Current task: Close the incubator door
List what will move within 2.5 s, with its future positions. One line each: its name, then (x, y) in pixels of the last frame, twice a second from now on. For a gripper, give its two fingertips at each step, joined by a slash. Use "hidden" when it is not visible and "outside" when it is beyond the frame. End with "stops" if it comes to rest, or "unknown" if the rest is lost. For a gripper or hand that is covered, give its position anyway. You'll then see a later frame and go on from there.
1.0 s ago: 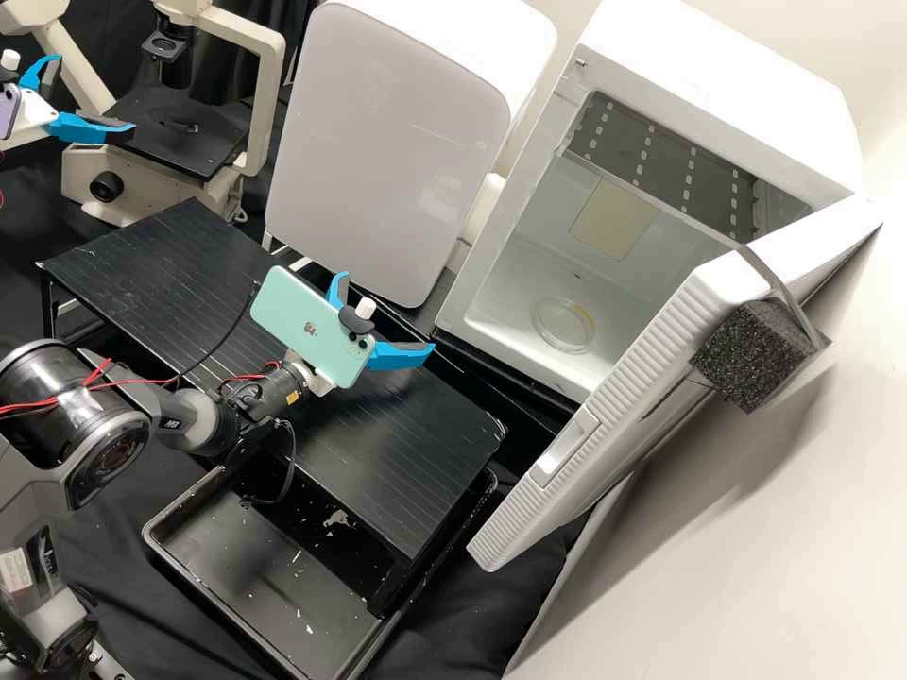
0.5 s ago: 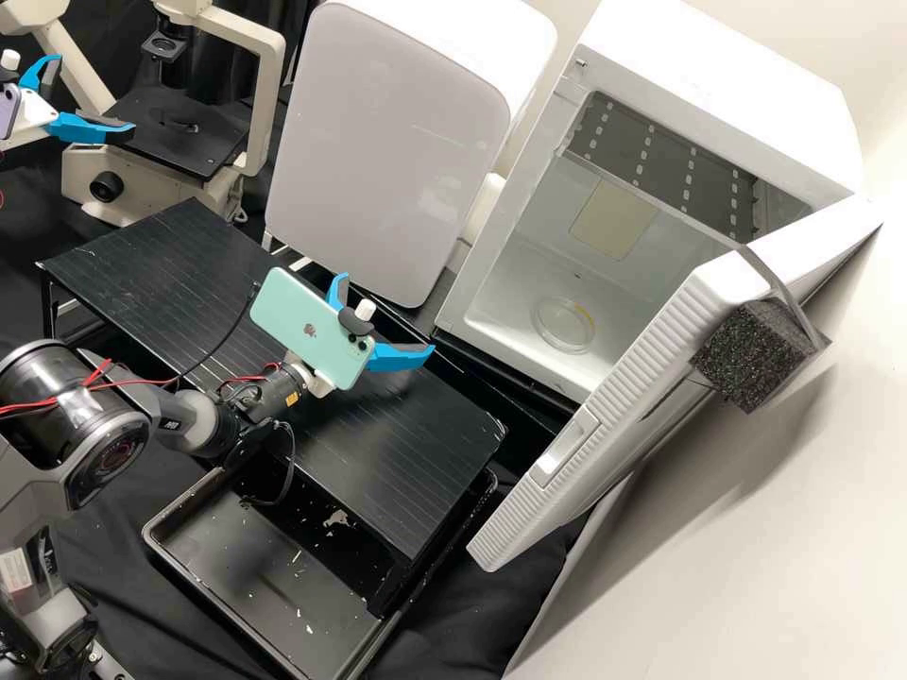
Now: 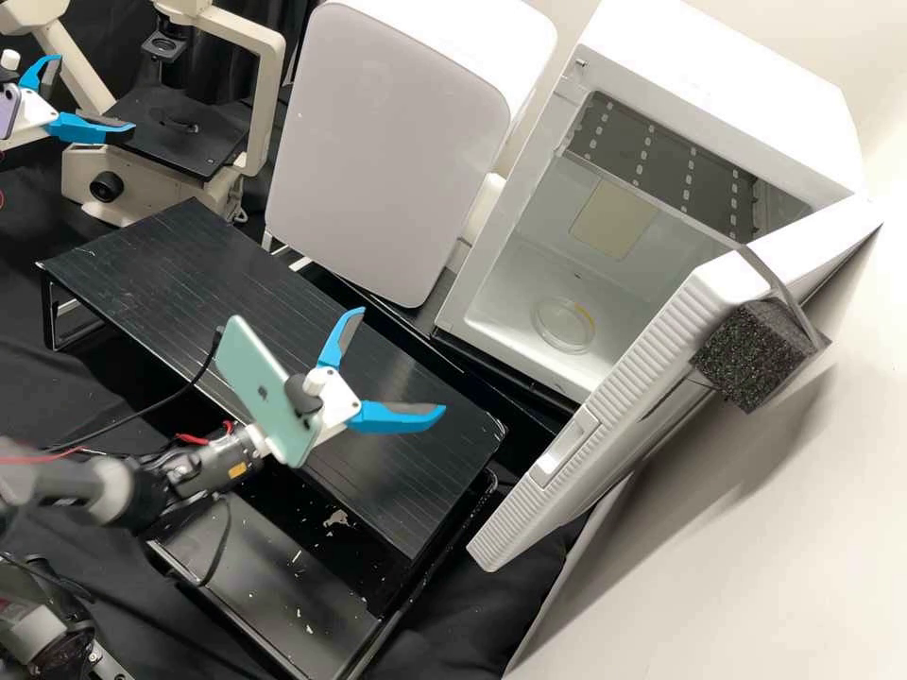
white ribbed incubator door: (675, 380) (675, 380) (675, 380) (668, 369) (657, 351) (646, 333)
robot's right gripper: (439, 418)/(356, 310) (458, 541)/(409, 379) (513, 584)/(476, 426) (522, 592)/(488, 432) (524, 575)/(484, 423) (485, 500)/(422, 356)

